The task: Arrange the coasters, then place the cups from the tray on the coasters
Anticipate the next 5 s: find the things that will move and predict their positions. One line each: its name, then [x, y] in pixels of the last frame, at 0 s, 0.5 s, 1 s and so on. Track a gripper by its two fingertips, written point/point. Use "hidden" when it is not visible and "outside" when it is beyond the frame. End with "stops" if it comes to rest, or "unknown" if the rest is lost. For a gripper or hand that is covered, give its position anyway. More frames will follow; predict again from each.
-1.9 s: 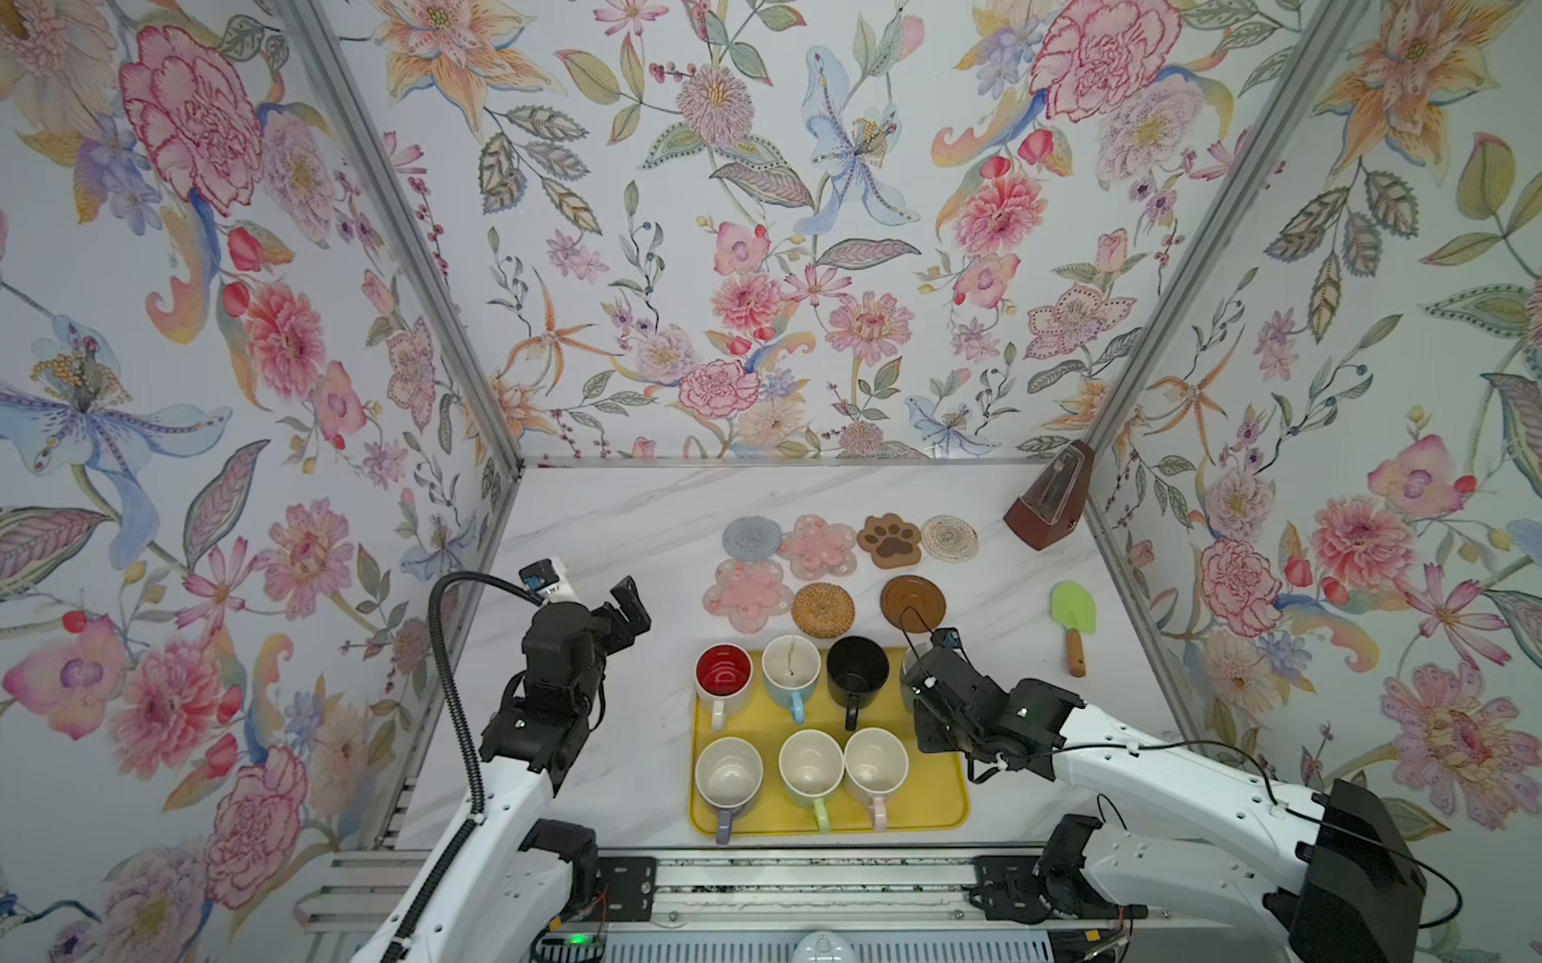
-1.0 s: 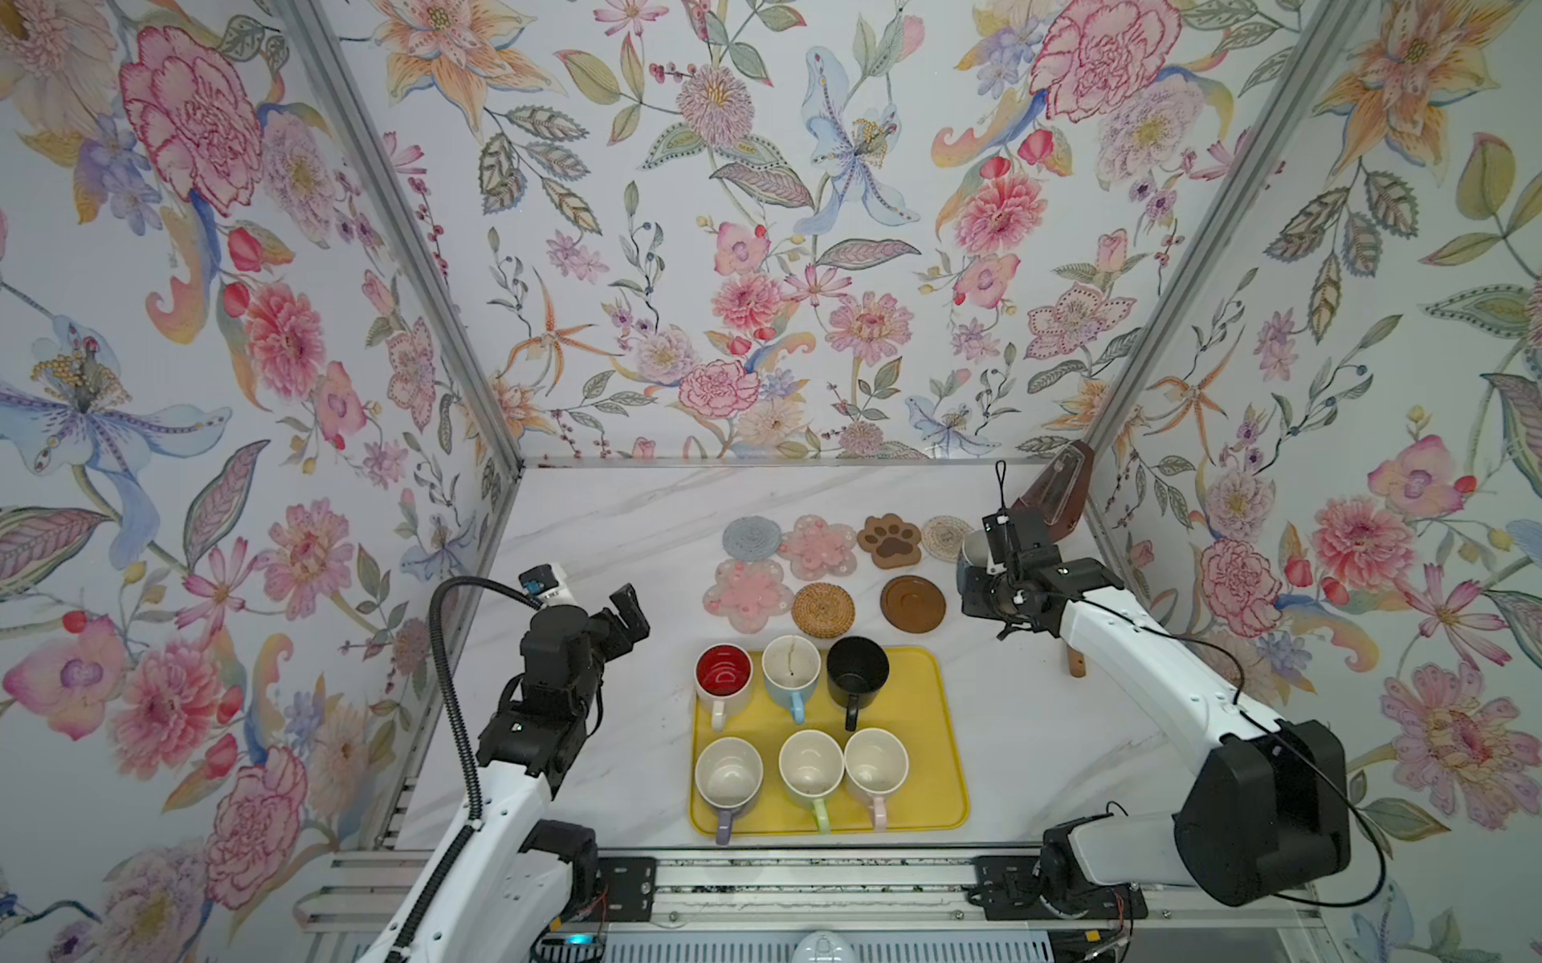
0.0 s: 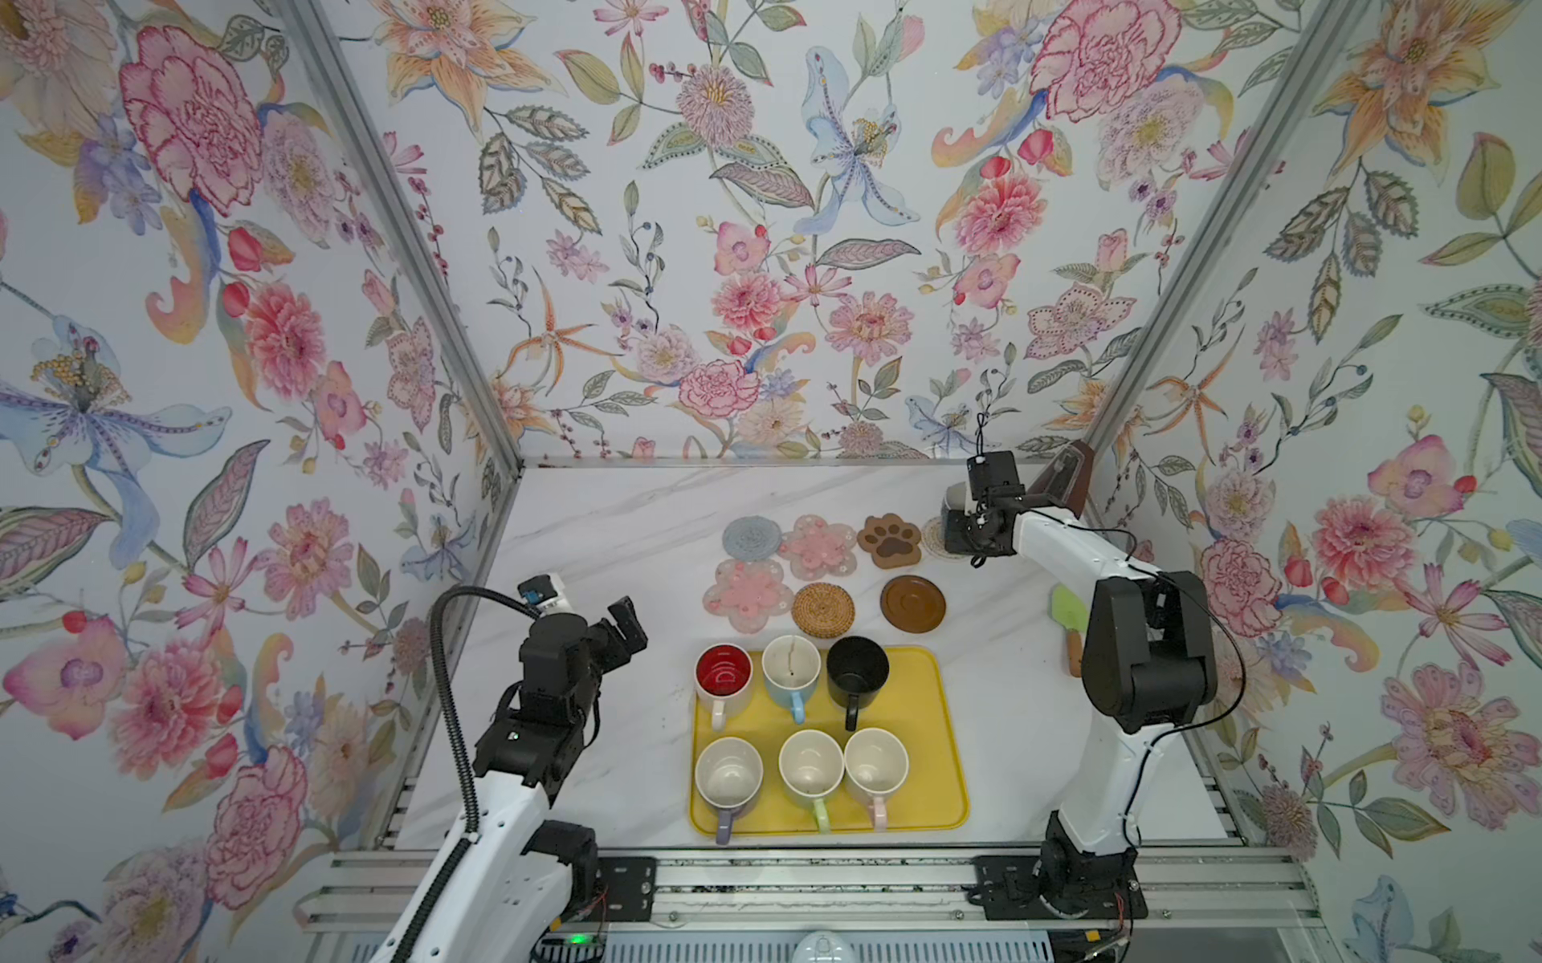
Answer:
robot's left gripper: [570, 628]/[629, 601] [570, 628]/[629, 601] [571, 628]/[629, 601] [571, 629]/[630, 602] [579, 601]/[638, 578] [647, 544]/[702, 527] [721, 527]/[770, 515] [742, 526]/[790, 514] [742, 543]/[790, 530] [732, 543]/[779, 528] [722, 544]/[768, 527]
robot's right gripper: [959, 538]/[967, 538] [958, 534]/[965, 535] [954, 538]/[961, 538] [946, 533]/[966, 535] [948, 514]/[1005, 526] [987, 555]/[1050, 574] [991, 592]/[1054, 613] [990, 599]/[1053, 622] stops

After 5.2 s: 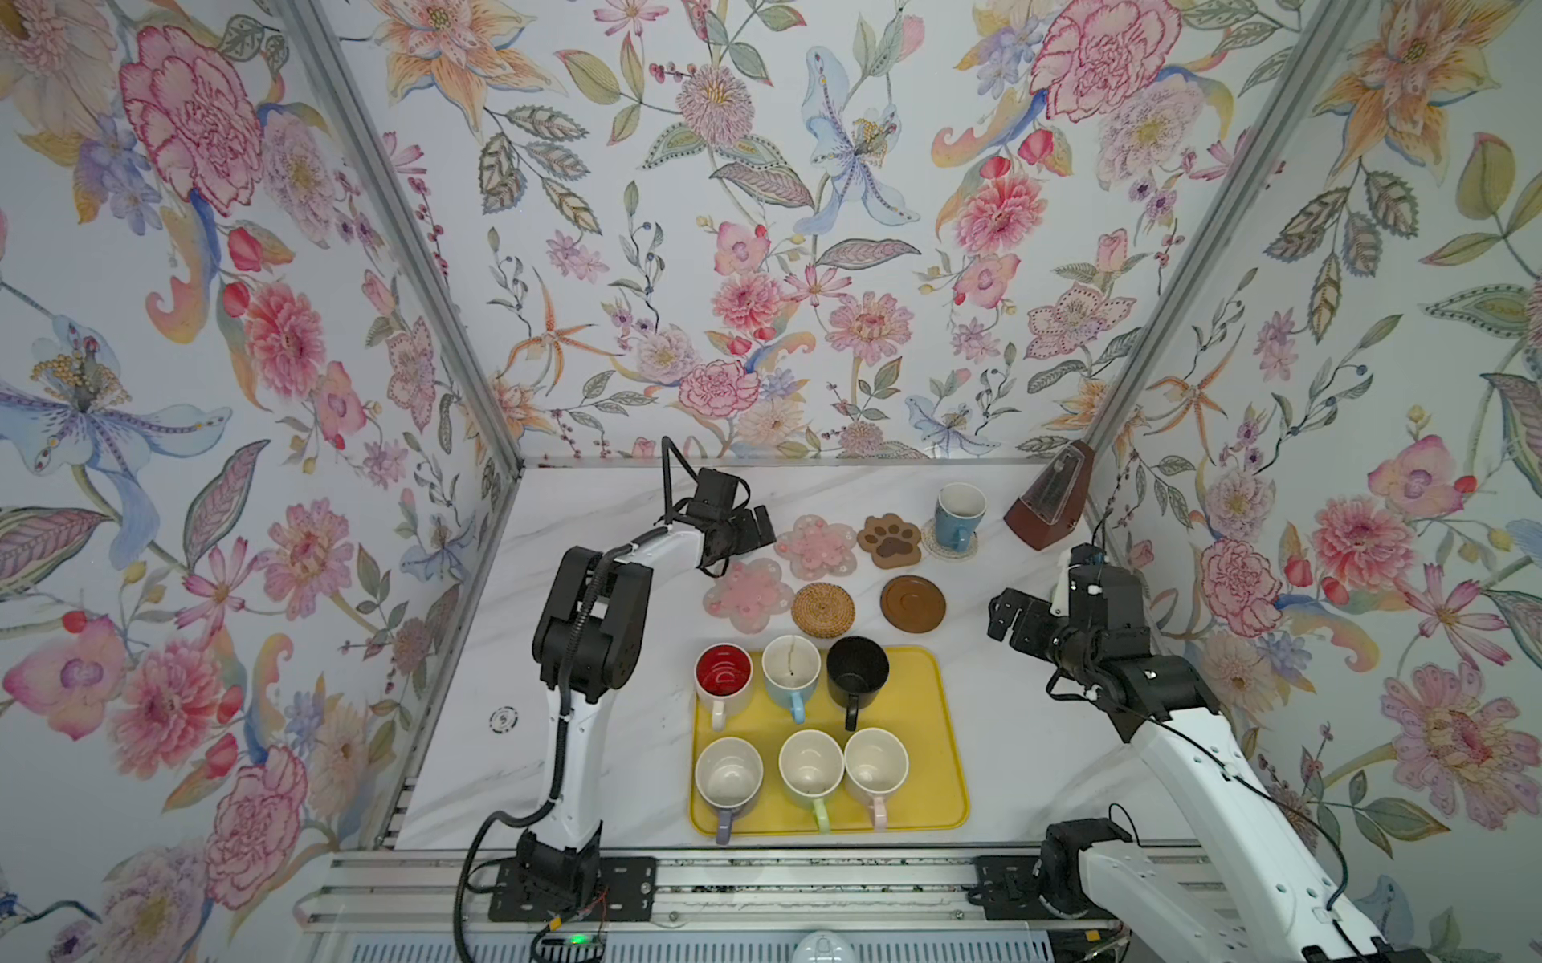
robot's left gripper: [727, 544]/[772, 527] [735, 530]/[780, 513] [738, 530]/[783, 513] [741, 533]/[786, 516] [746, 540]/[791, 524] [753, 544]/[797, 527] [747, 531]/[794, 516] [655, 468]/[720, 458] [594, 544]/[661, 528] [564, 559]/[632, 538] [562, 565]/[628, 543]
robot's right gripper: [992, 604]/[1055, 627] [992, 604]/[1055, 627] [992, 607]/[1055, 629] [992, 608]/[1055, 630] [993, 608]/[1056, 631] [994, 607]/[1057, 630] [974, 619]/[1036, 638] [902, 712]/[960, 713] [867, 783]/[928, 775] [858, 812]/[907, 803] [875, 812]/[902, 808]

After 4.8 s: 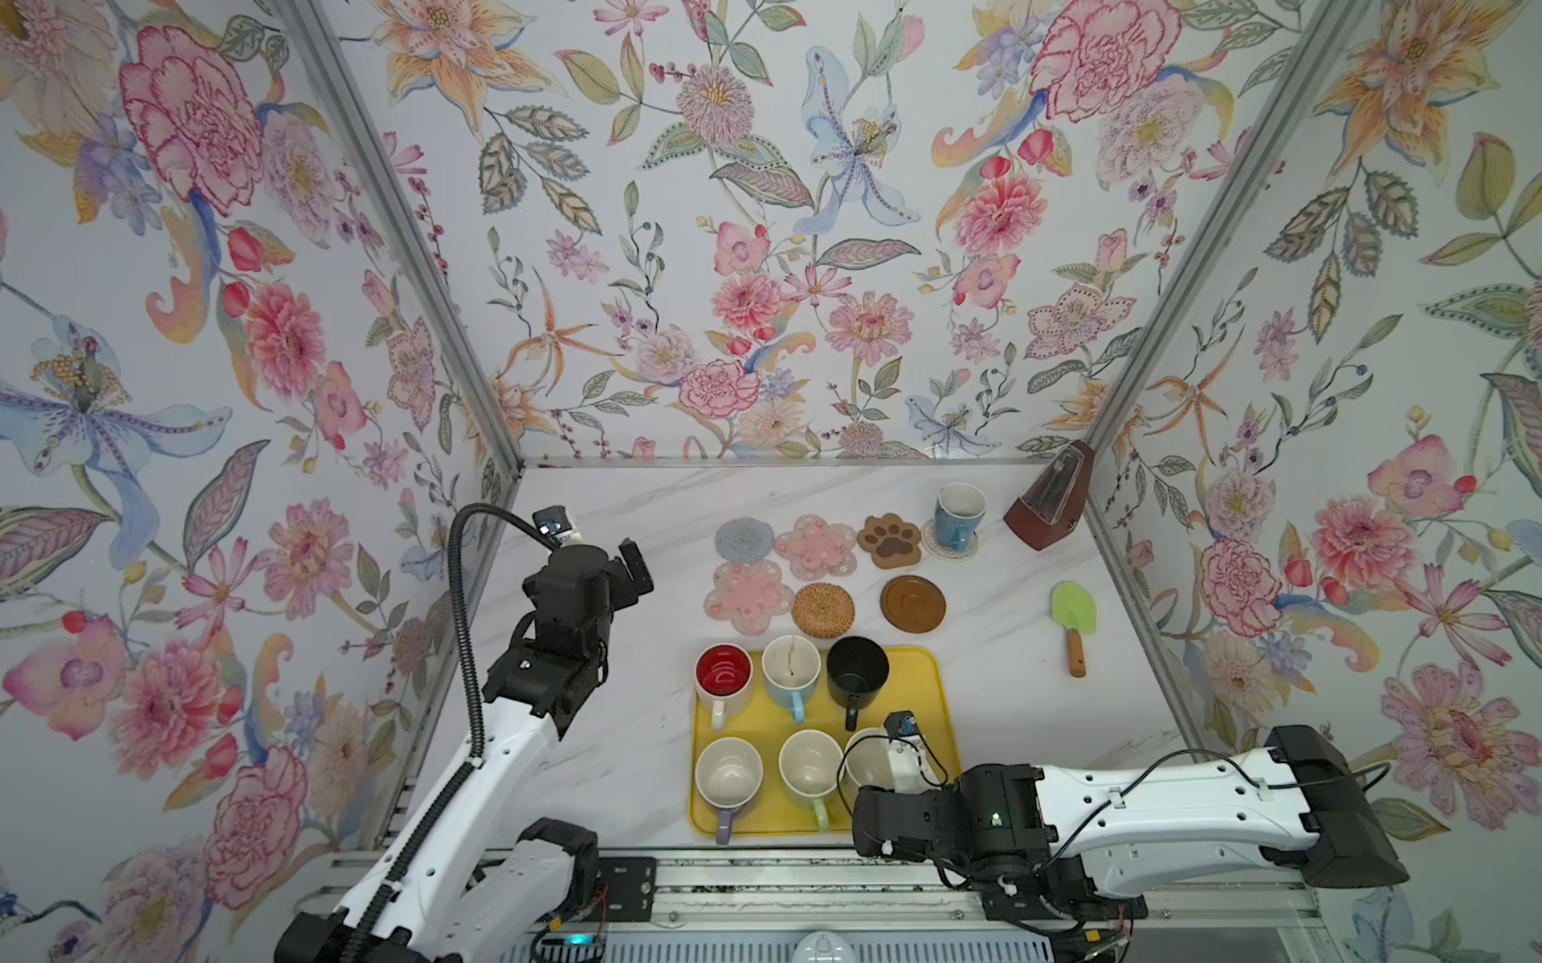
pale pink mug: [875, 768] [875, 768] [877, 766] [903, 748] [940, 690] [929, 594] [920, 552] [912, 537] [904, 521] stops
robot's left gripper: [562, 565]/[629, 543] [563, 566]/[629, 544] [562, 571]/[628, 548] [561, 577]/[626, 553] [557, 597]/[621, 572] [558, 618]/[622, 594] [554, 628]/[618, 602] stops
robot's right gripper: [873, 813]/[902, 808] [872, 811]/[900, 805] [881, 806]/[889, 804] [904, 796]/[913, 794] [944, 732]/[953, 733] [931, 623]/[939, 624] [912, 555]/[919, 555] [907, 536]/[914, 536] stops

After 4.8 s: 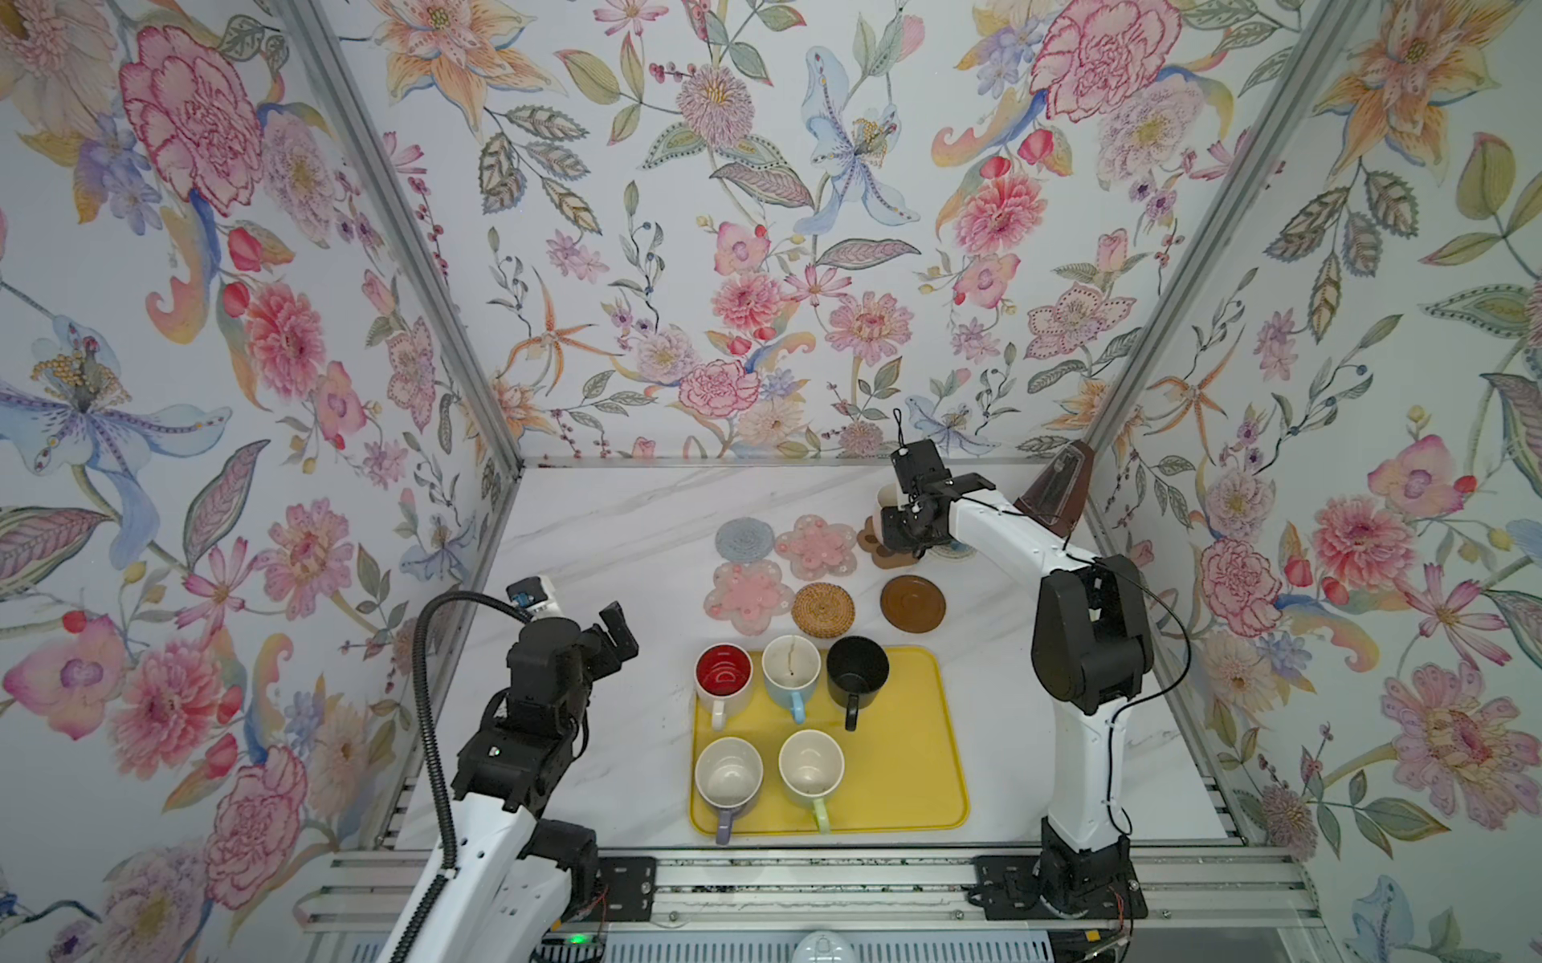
robot's left gripper: [554, 632]/[618, 606] [554, 633]/[618, 606] [554, 634]/[618, 608] [554, 639]/[618, 613] [558, 641]/[621, 615] [613, 653]/[668, 639] [661, 717]/[714, 716] [691, 773]/[743, 785] [693, 808]/[740, 822] [703, 814]/[744, 826] [706, 820]/[743, 832]
robot's right gripper: [897, 536]/[904, 535] [898, 541]/[905, 540] [896, 540]/[906, 540] [885, 523]/[930, 523] [933, 557]/[996, 564] [935, 563]/[997, 575] [932, 560]/[993, 574] [932, 565]/[992, 580] stops

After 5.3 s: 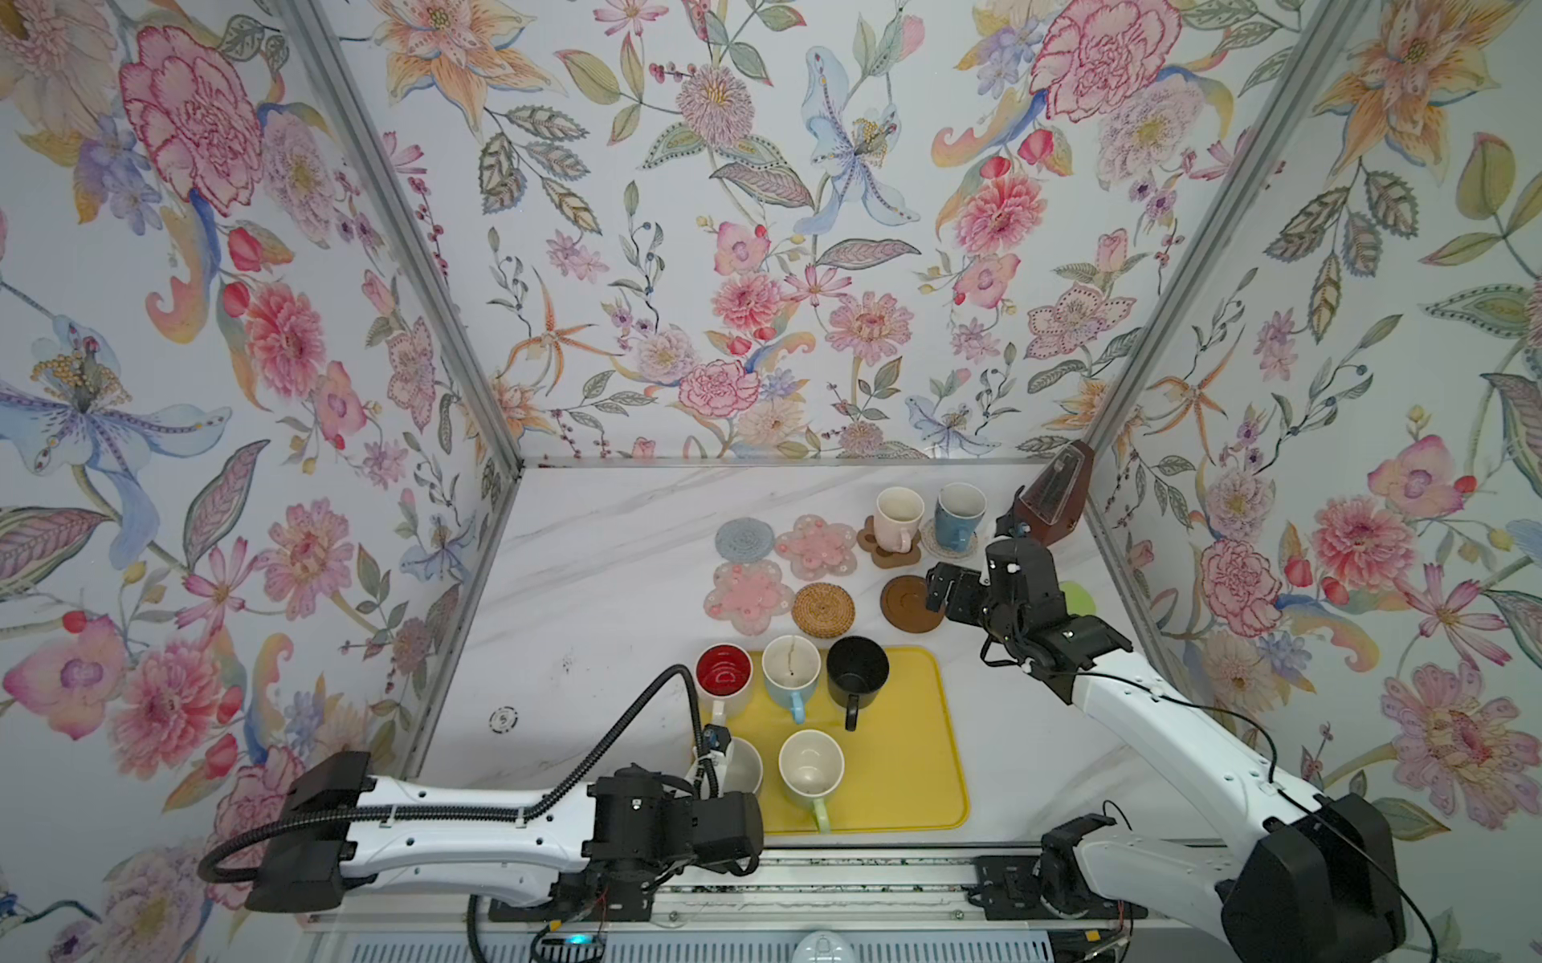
purple mug: [728, 778] [725, 775] [713, 761] [700, 727] [696, 623] [756, 546] [804, 522] [819, 521] stops
robot's left gripper: [705, 819]/[735, 828] [714, 820]/[730, 825] [709, 819]/[721, 822] [690, 781]/[702, 784] [688, 666]/[701, 668] [747, 577]/[759, 578] [793, 558]/[803, 560] [812, 543]/[821, 544] stops
robot's right gripper: [929, 574]/[988, 589] [927, 575]/[986, 589] [927, 575]/[986, 590] [926, 576]/[985, 590] [927, 578]/[986, 592] [939, 583]/[999, 598] [947, 601]/[1008, 616] stops

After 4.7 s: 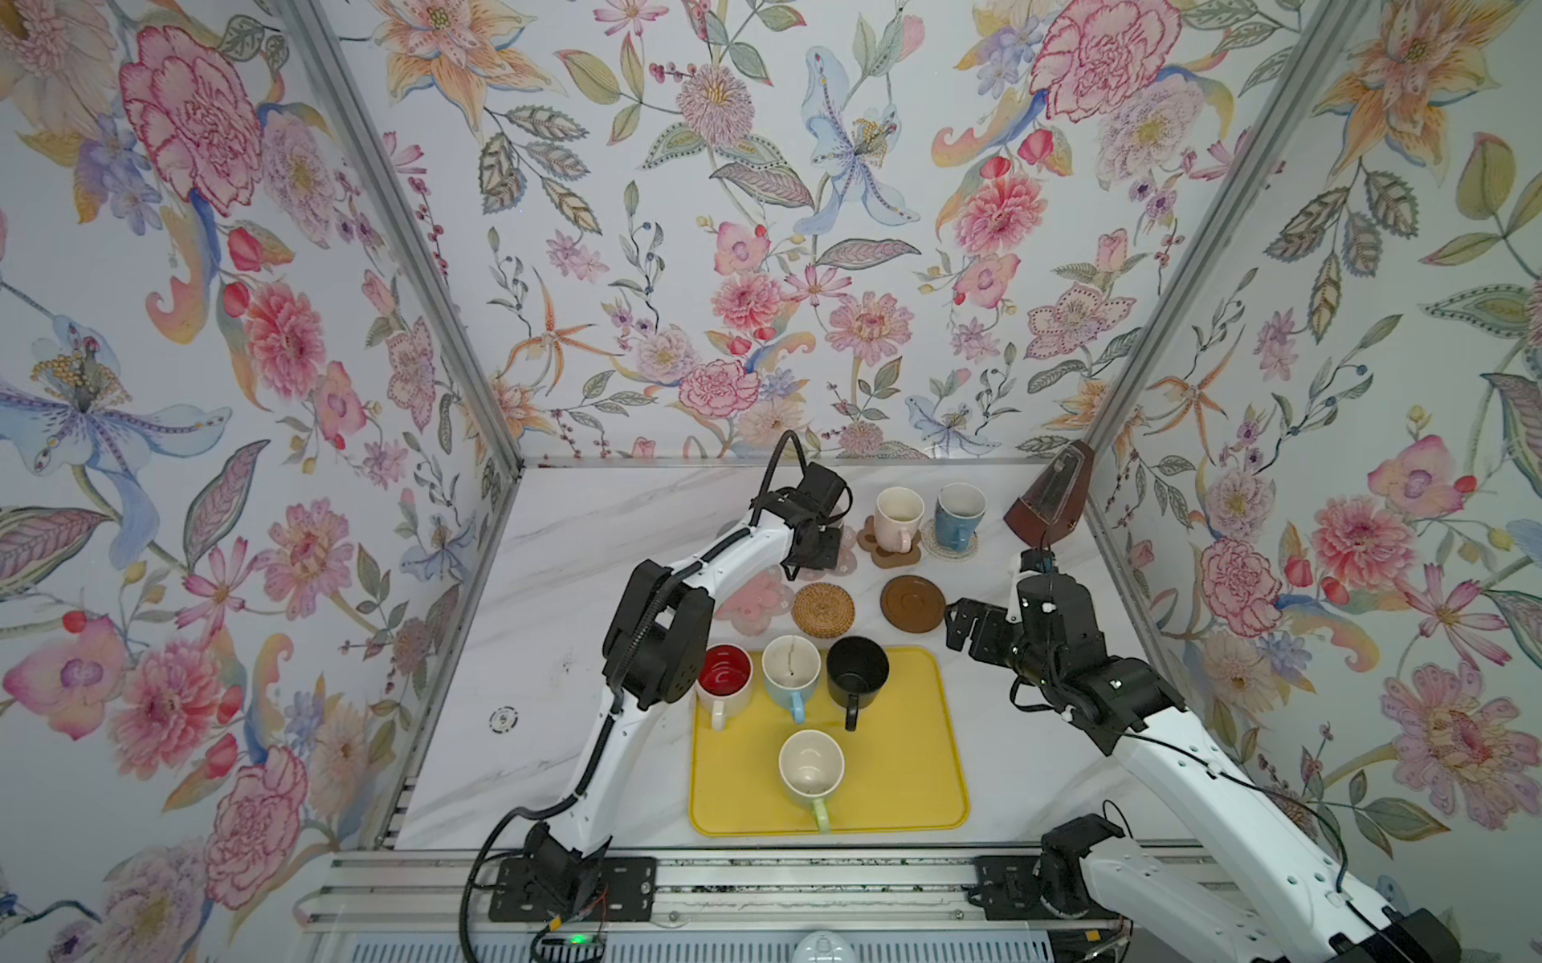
robot's left gripper: [811, 552]/[820, 553] [810, 553]/[819, 554] [794, 543]/[833, 548] [758, 482]/[820, 485] [633, 561]/[700, 553] [593, 610]/[658, 593] stops
robot's right gripper: [947, 611]/[1008, 626] [947, 611]/[1008, 626] [948, 612]/[1009, 627] [947, 612]/[1008, 628] [930, 615]/[991, 630] [874, 659]/[936, 666] [842, 703]/[904, 705] [844, 712]/[890, 713] [850, 708]/[881, 708] [851, 708]/[876, 708] [863, 706]/[877, 705]

